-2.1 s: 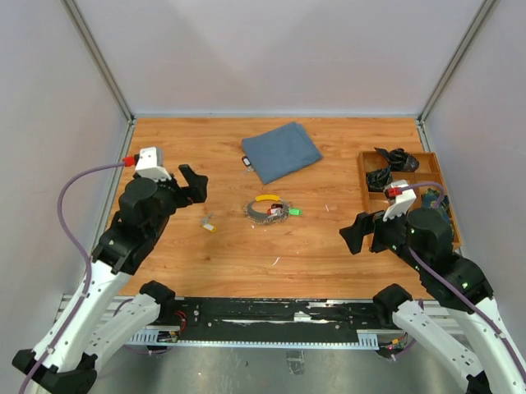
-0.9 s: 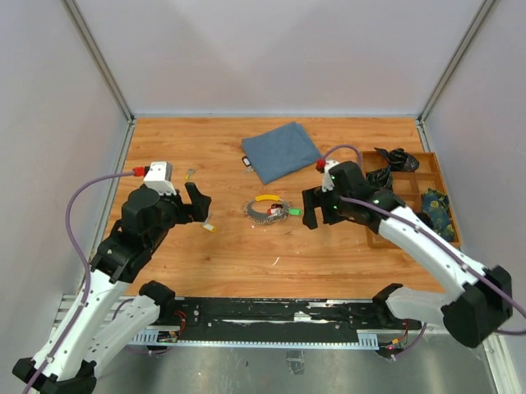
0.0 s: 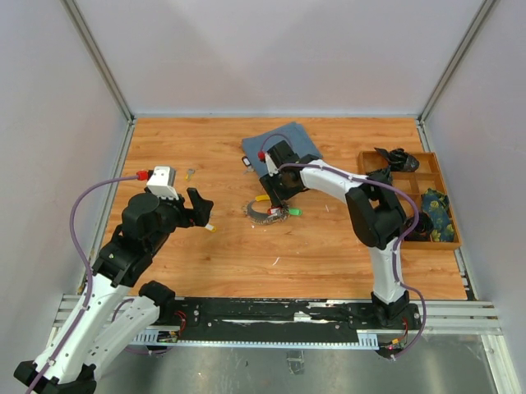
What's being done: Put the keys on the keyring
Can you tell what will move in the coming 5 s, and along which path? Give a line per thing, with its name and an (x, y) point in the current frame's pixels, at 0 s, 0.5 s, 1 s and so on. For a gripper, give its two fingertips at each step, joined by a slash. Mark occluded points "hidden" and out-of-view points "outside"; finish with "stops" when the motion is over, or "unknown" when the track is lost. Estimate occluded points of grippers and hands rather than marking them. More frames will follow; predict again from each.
large metal keyring with yellow grip: (269, 209) (271, 205) (276, 197) (281, 189) hidden hidden hidden hidden (307, 257) stops
robot's left gripper: (185, 200)/(212, 201) (185, 200)/(212, 201) (185, 199)/(211, 201) (182, 198)/(209, 200) (181, 195)/(209, 199) (204, 187)/(227, 199) (213, 196)/(232, 208) (228, 214)/(243, 226) (251, 221)/(266, 237) (262, 228)/(276, 248) (265, 232)/(277, 249)
robot's right gripper: (273, 205)/(286, 197) (268, 204)/(278, 195) (274, 201)/(276, 199) (284, 192)/(286, 189) (310, 169)/(314, 166) (313, 186)/(316, 183) (304, 217)/(305, 212) (321, 225)/(322, 221) (319, 237)/(320, 233) stops

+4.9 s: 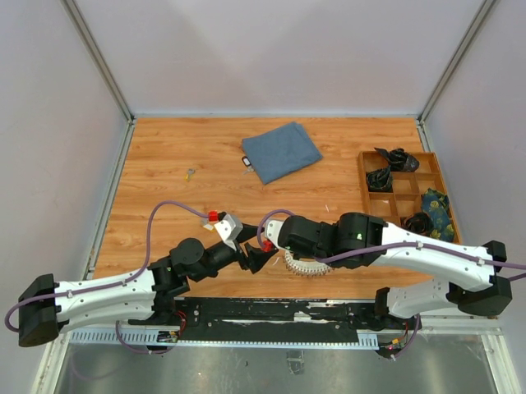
robot's left gripper: (265, 230)/(278, 248) (266, 236)/(279, 254) (269, 239)/(281, 257) (270, 239)/(282, 257) (271, 240)/(284, 259) (274, 242)/(287, 261) (278, 243)/(286, 255) (282, 247)/(283, 248) (278, 247)/(278, 247) (279, 246)/(279, 247) (279, 246)/(282, 252)

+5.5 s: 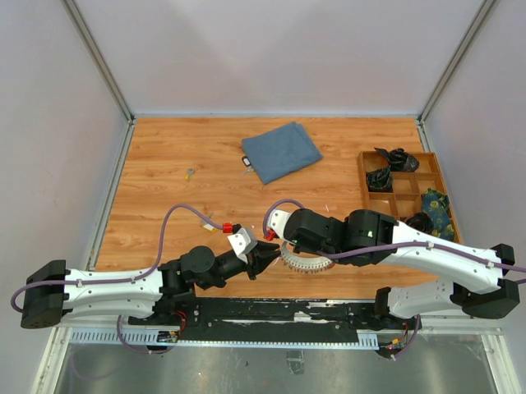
large metal keyring with yellow grip: (306, 257) (305, 255) (298, 255) (288, 256) (278, 257) (281, 265) (284, 269) (283, 269) (281, 265) (279, 257) (278, 252)
robot's left gripper: (280, 247)/(282, 251) (281, 248)/(281, 248) (280, 239)/(280, 239) (271, 249)/(271, 249) (274, 244)/(274, 244) (280, 258)/(280, 258) (281, 255)/(281, 255) (281, 255)/(281, 255) (281, 255)/(281, 255) (278, 247)/(278, 247) (273, 235)/(273, 235)
robot's right gripper: (318, 235)/(319, 231) (317, 234)/(319, 230) (316, 232)/(320, 225) (317, 235)/(323, 225) (303, 257)/(307, 241) (291, 264)/(291, 251) (292, 260)/(292, 242) (290, 258)/(289, 245) (292, 252)/(292, 245) (293, 256)/(294, 246) (286, 256)/(292, 233)

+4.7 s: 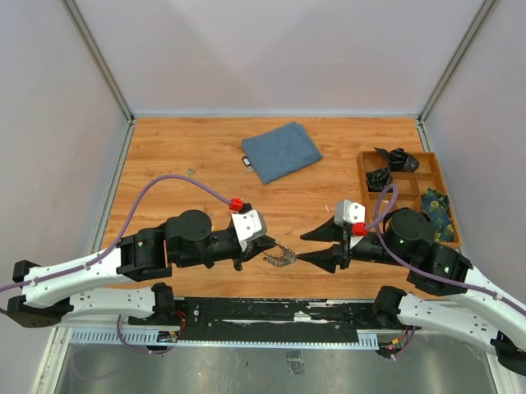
large metal keyring with yellow grip: (279, 254) (277, 250) (276, 246) (277, 243) (278, 240) (283, 236) (284, 237) (284, 237) (283, 235) stops
robot's left gripper: (276, 243)/(276, 243) (272, 234)/(272, 234) (272, 232)/(272, 232) (272, 226)/(272, 226) (276, 224)/(276, 224) (277, 223)/(277, 223) (272, 223)/(272, 223) stops
robot's right gripper: (296, 254)/(299, 238) (280, 255)/(287, 230) (277, 247)/(281, 236) (280, 238)/(281, 235) (284, 237)/(285, 234) (288, 236)/(290, 233) (285, 238)/(286, 235) stops

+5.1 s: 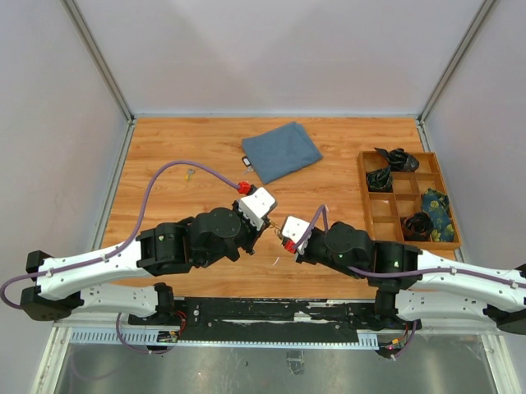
large metal keyring with yellow grip: (281, 232) hidden hidden (268, 247) (266, 245) (268, 247) (270, 253) (271, 256) (275, 258) (280, 261) (287, 259)
robot's left gripper: (269, 221)/(269, 221) (269, 220)/(269, 220) (271, 219)/(271, 219) (260, 227)/(260, 227) (263, 233)/(263, 233) (269, 238)/(269, 238) (271, 239)/(271, 239) (273, 241)/(273, 241) (274, 243)/(274, 243) (279, 246)/(280, 254) (281, 242)/(283, 255)
robot's right gripper: (284, 238)/(285, 235) (282, 237)/(283, 234) (282, 238)/(284, 234) (283, 239)/(288, 227) (280, 238)/(281, 231) (274, 247)/(274, 239) (281, 242)/(282, 234) (274, 243)/(274, 238) (274, 244)/(274, 242) (282, 244)/(282, 244) (291, 248)/(291, 248)

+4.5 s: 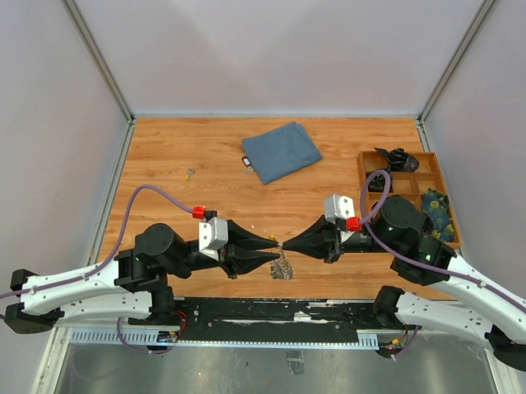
large metal keyring with yellow grip: (280, 261) (288, 259) (287, 262) (286, 260) (281, 264) (279, 265) (280, 265) (281, 263) (281, 262) (291, 258) (289, 255)
robot's left gripper: (279, 246)/(280, 255) (281, 242)/(283, 255) (291, 248)/(291, 250) (290, 248)/(290, 248) (283, 251)/(283, 251) (282, 252)/(282, 252) (282, 251)/(282, 251) (282, 250)/(282, 250) (280, 244)/(281, 252) (275, 239)/(277, 250) (287, 241)/(290, 253)
robot's right gripper: (283, 244)/(283, 244) (291, 249)/(291, 248) (292, 250)/(292, 250) (293, 250)/(293, 247) (295, 250)/(295, 238) (286, 251)/(286, 238) (283, 251)/(283, 245) (283, 250)/(282, 246) (284, 248)/(284, 247) (296, 244)/(296, 244) (293, 242)/(293, 242)

